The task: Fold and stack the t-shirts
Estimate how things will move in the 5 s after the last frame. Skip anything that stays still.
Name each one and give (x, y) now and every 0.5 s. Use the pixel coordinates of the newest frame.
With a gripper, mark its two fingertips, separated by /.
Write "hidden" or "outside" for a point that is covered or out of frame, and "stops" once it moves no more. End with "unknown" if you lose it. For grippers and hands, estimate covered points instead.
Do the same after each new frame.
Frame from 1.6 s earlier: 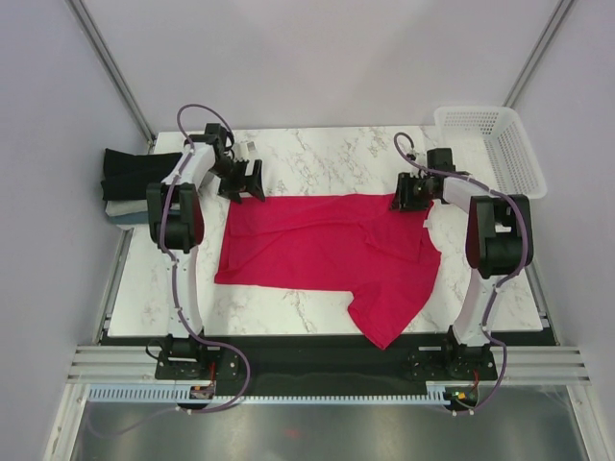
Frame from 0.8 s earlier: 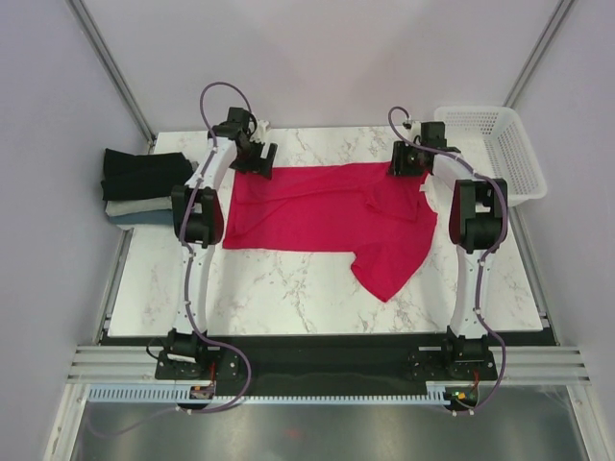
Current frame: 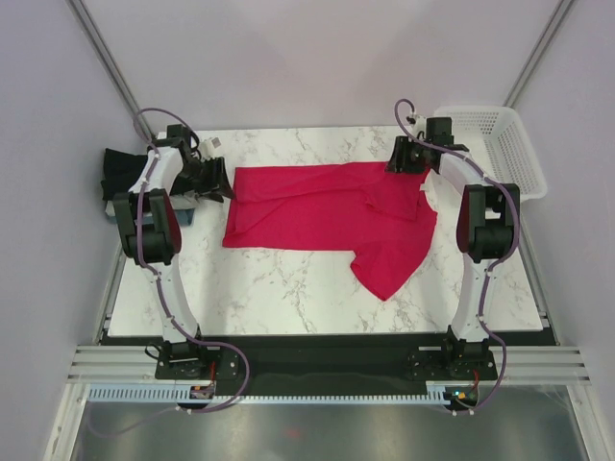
robot's left gripper: (225, 200)/(236, 197) (233, 211)/(242, 208) (235, 214)/(243, 211) (236, 214)/(242, 211) (236, 214)/(242, 211) (240, 213)/(240, 213) (236, 214)/(236, 214) (233, 202)/(233, 202) (232, 205)/(232, 205) (223, 198)/(244, 194) (231, 146)/(259, 152)
robot's right gripper: (386, 170)/(397, 170) (377, 184)/(389, 184) (377, 186)/(388, 186) (377, 186)/(389, 186) (377, 186)/(389, 186) (377, 186)/(389, 186) (377, 186)/(389, 186) (377, 186)/(389, 185) (377, 186)/(389, 185) (378, 187)/(390, 186) (396, 175)/(412, 168)

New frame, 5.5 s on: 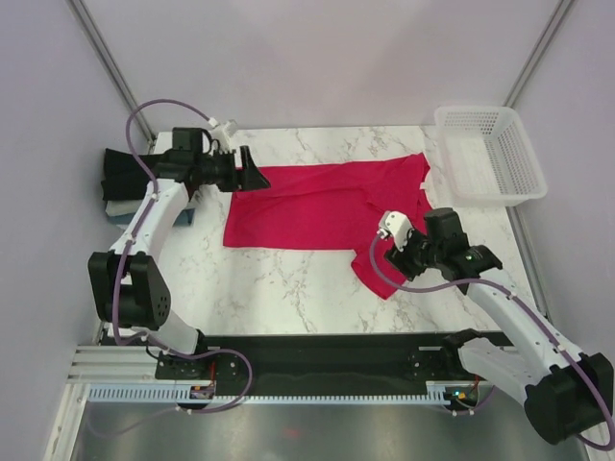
red t-shirt: (343, 216) (343, 216) (343, 216) (343, 216) (343, 215) (341, 213) (341, 212) (341, 211) (339, 207) (335, 198) (334, 192)
robot's left gripper: (252, 185)/(270, 185) (221, 224)/(246, 235) (220, 218)/(246, 229) (218, 217)/(244, 228) (218, 222)/(243, 231) (220, 242)/(233, 243) (221, 246)/(232, 246) (225, 245)/(230, 245) (229, 237)/(229, 237) (229, 207)/(229, 207) (231, 186)/(231, 186)
robot's right gripper: (391, 266)/(400, 249) (392, 290)/(393, 274) (383, 305)/(382, 289) (385, 310)/(384, 295) (383, 294)/(383, 293) (381, 267)/(381, 267) (383, 266)/(383, 266) (386, 265)/(386, 265) (397, 245)/(397, 245) (400, 198)/(400, 198) (401, 156)/(401, 156)

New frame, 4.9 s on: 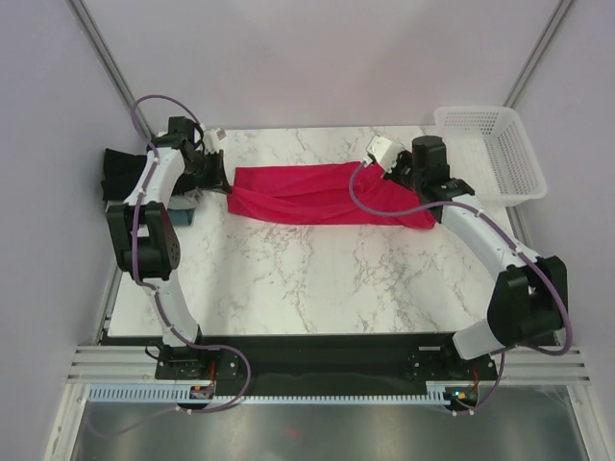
red t-shirt: (334, 193) (334, 189) (334, 189) (333, 189) (333, 189) (329, 194) (322, 201) (322, 202) (322, 202) (322, 202) (314, 213)
robot's left gripper: (230, 192)/(230, 192) (233, 178)/(233, 178) (221, 173)/(239, 172) (247, 175)/(263, 175) (248, 196)/(263, 195) (241, 211)/(256, 211) (249, 249)/(266, 254) (245, 217)/(262, 224) (251, 224)/(266, 231) (252, 229)/(266, 236) (266, 254)/(280, 265)
robot's right gripper: (401, 165)/(401, 165) (391, 140)/(391, 140) (398, 132)/(411, 119) (404, 158)/(420, 152) (389, 186)/(403, 184) (384, 177)/(397, 175) (371, 157)/(384, 155) (383, 135)/(398, 135) (381, 175)/(395, 176) (377, 182)/(391, 183) (361, 166)/(374, 167)

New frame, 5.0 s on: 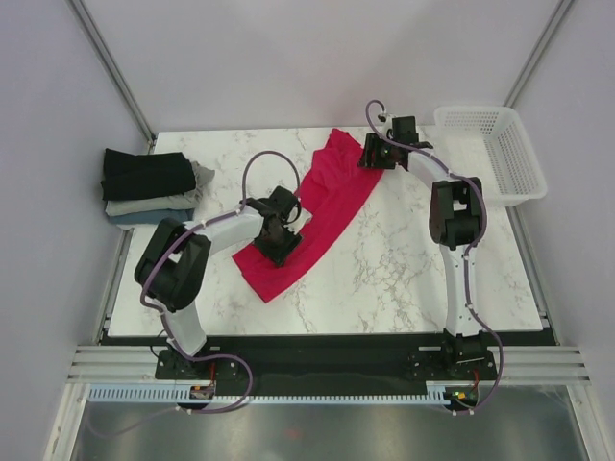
red t-shirt: (313, 214) (312, 218) (311, 219) (311, 220) (318, 226) (324, 231) stops
robot's left gripper: (268, 255)/(281, 266) (275, 225)/(291, 241) (286, 274)/(297, 292) (292, 292)/(305, 309) (328, 299)/(339, 320) (354, 309)/(363, 332) (355, 296)/(363, 325) (309, 218)/(333, 237) (274, 288)/(298, 280) (279, 306)/(296, 294) (283, 310)/(298, 299)
robot's right gripper: (359, 166)/(372, 166) (357, 165)/(371, 165) (365, 165)/(380, 165) (361, 170)/(377, 169) (349, 159)/(364, 158) (344, 153)/(358, 152) (357, 143)/(374, 143) (376, 190)/(388, 198) (365, 269)/(378, 281) (355, 304)/(369, 316) (351, 314)/(363, 322)

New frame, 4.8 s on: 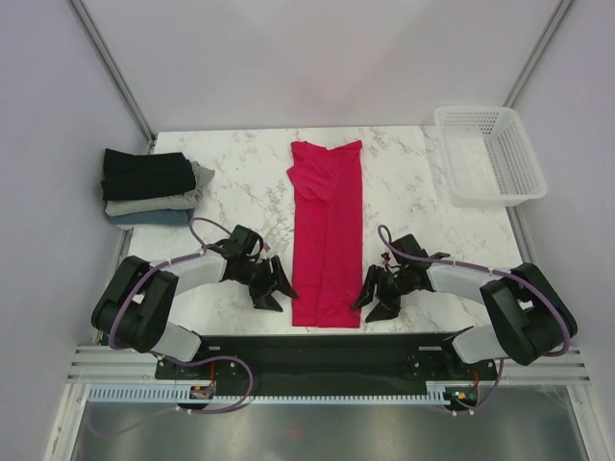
red t-shirt: (327, 233) (327, 233) (327, 233) (327, 231) (327, 212) (327, 199) stops
robot's left gripper: (282, 308)/(297, 297) (286, 316)/(297, 309) (293, 315)/(296, 312) (296, 311)/(296, 311) (304, 246)/(304, 246) (301, 201)/(301, 201) (288, 193)/(299, 183) (281, 246)/(292, 234) (292, 245)/(302, 233) (295, 247)/(301, 240) (302, 247)/(302, 247)
robot's right gripper: (351, 310)/(365, 320) (350, 314)/(360, 321) (350, 314)/(358, 319) (355, 315)/(355, 315) (356, 251)/(356, 251) (350, 200)/(350, 200) (358, 191)/(367, 197) (355, 244)/(363, 252) (350, 246)/(359, 254) (350, 243)/(356, 248) (355, 246)/(355, 246)

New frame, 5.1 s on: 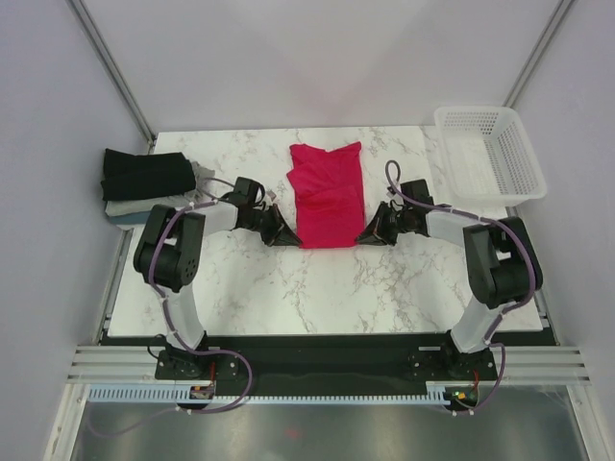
red t-shirt: (328, 196) (328, 204) (327, 201) (326, 185) (326, 185) (326, 185) (326, 185) (303, 175) (255, 153) (203, 156) (178, 145)
robot's left gripper: (301, 243)/(301, 243) (303, 230)/(303, 230) (299, 210)/(299, 210) (297, 157)/(301, 154) (277, 158)/(296, 149) (277, 187)/(293, 177) (291, 188)/(302, 180) (309, 190)/(309, 190) (274, 155)/(274, 155) (201, 138)/(201, 138) (172, 130)/(172, 130)
robot's right gripper: (357, 241)/(357, 241) (359, 235)/(359, 235) (352, 219)/(352, 219) (347, 159)/(347, 160) (347, 159)/(358, 164) (342, 184)/(352, 190) (340, 188)/(350, 194) (340, 188)/(350, 194) (371, 152)/(385, 158) (393, 174)/(411, 179) (412, 190)/(429, 197)

